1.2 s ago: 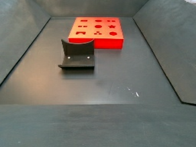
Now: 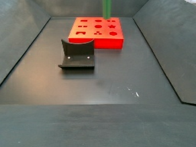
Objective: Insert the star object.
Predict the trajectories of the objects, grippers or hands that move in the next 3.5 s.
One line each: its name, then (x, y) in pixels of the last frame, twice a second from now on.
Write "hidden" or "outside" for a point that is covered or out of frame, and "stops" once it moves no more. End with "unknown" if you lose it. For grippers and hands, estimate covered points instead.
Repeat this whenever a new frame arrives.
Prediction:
green star peg: (107, 6) (108, 6) (110, 7) (111, 9) (113, 12) (113, 13) (114, 15) (115, 17)

